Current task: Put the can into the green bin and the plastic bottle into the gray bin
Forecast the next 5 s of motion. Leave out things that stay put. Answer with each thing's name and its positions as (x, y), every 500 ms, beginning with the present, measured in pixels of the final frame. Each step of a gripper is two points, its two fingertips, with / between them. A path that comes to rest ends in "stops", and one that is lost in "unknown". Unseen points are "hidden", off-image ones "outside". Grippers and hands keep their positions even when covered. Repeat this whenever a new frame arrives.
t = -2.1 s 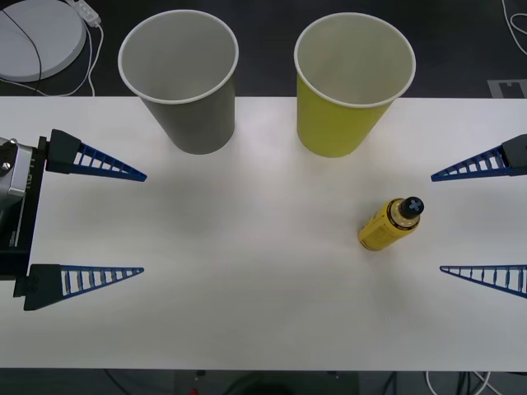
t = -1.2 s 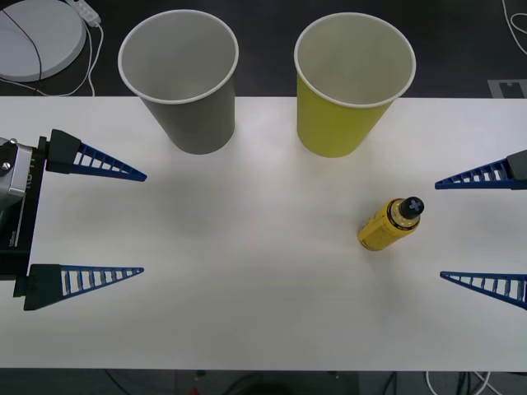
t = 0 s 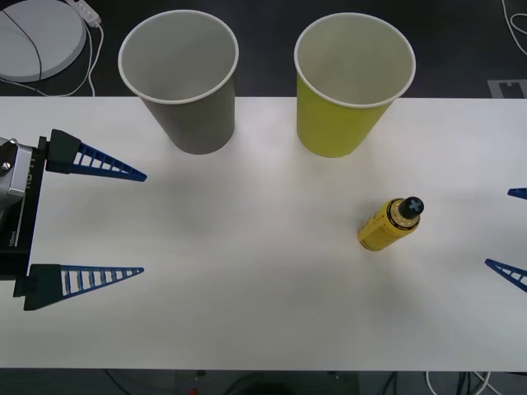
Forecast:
robot's right gripper: (486, 261)/(506, 195) (508, 271)/outside (484, 272)/(508, 221) (453, 264)/(477, 214) (420, 260)/(442, 212) (397, 258)/(419, 210) (380, 249)/(402, 202) (371, 242)/(394, 196) (372, 236)/(388, 202) (377, 223)/(382, 213) (381, 220)/(386, 209)

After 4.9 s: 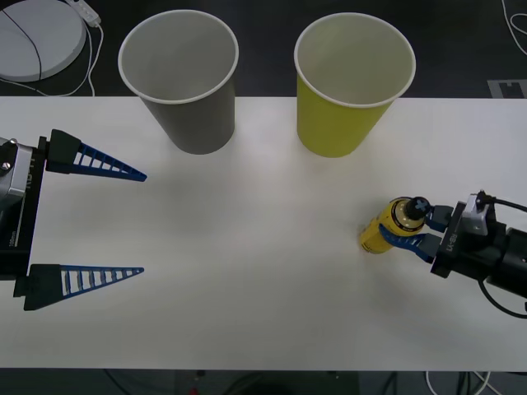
yellow plastic bottle with black cap: (394, 225) (407, 223) (423, 223) (436, 203) (437, 179) (426, 158) (417, 132) (407, 103) (384, 74) (345, 46) (297, 22)
robot's right gripper: (379, 221)/(384, 211) (390, 218)/(395, 207) (407, 217)/(412, 206) (415, 197)/(421, 185) (417, 173)/(425, 161) (400, 150)/(409, 138) (389, 127)/(398, 114) (378, 98)/(387, 85) (355, 71)/(363, 58) (321, 40)/(329, 27) (269, 15)/(277, 4)

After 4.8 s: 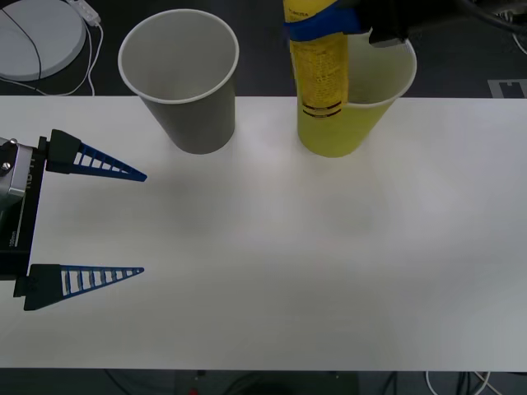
yellow plastic bottle with black cap: (317, 30) (266, 11) (235, 0) (215, 3) (194, 6) (174, 7) (161, 7) (161, 18) (169, 44) (174, 81) (176, 95)
robot's right gripper: (291, 24)/(299, 12) outside outside outside outside outside outside outside (118, 13)/outside (112, 15)/outside (116, 15)/outside

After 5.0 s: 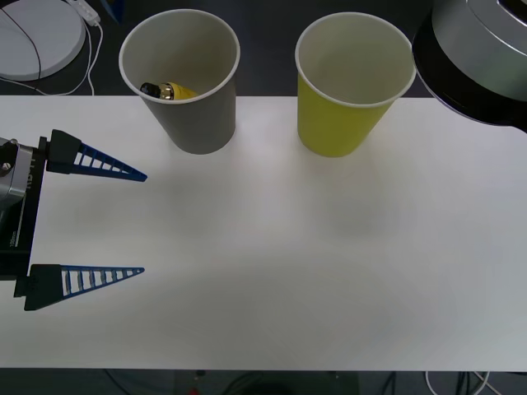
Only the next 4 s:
robot's right gripper: (116, 15)/outside (144, 17)/outside (174, 20)/outside (221, 42)/outside (271, 84)/(294, 29) (312, 132)/(326, 66) (350, 179)/(359, 106) (388, 217)/(390, 138) (426, 260)/(417, 172)

